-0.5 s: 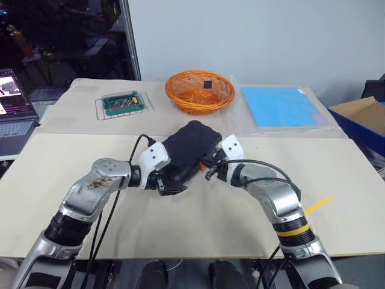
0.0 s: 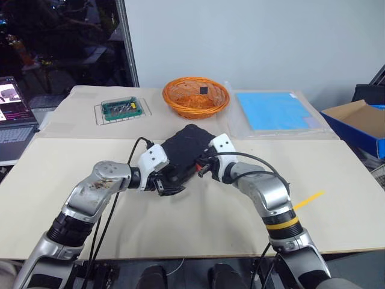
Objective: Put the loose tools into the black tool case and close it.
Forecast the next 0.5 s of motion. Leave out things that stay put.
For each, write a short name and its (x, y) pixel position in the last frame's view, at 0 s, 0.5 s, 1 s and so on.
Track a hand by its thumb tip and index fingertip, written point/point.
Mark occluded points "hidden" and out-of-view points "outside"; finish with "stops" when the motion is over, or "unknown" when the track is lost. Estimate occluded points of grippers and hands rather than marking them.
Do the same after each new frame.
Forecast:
left robot hand: (185, 188)/(177, 168) (192, 184)/(182, 166)

